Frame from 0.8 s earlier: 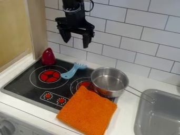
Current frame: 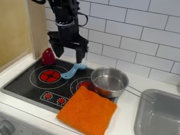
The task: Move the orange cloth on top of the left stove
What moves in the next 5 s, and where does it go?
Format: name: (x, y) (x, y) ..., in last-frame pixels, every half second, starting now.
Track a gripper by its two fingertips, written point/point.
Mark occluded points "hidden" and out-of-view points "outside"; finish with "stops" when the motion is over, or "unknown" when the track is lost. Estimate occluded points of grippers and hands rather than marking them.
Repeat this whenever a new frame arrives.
orange cloth: (87, 111) (87, 111) (87, 111) (87, 111) (88, 110) (78, 102) (63, 97) (45, 92) (37, 88) (31, 86) (26, 83)
black robot gripper: (59, 57)/(79, 63) (66, 70)/(86, 78) (73, 83)/(93, 94) (80, 96)/(100, 109) (82, 99)/(101, 111) (73, 92)/(90, 102) (57, 87)/(75, 96) (38, 82)/(56, 88) (29, 78)/(48, 84) (24, 74)/(42, 80) (18, 71)/(37, 76)

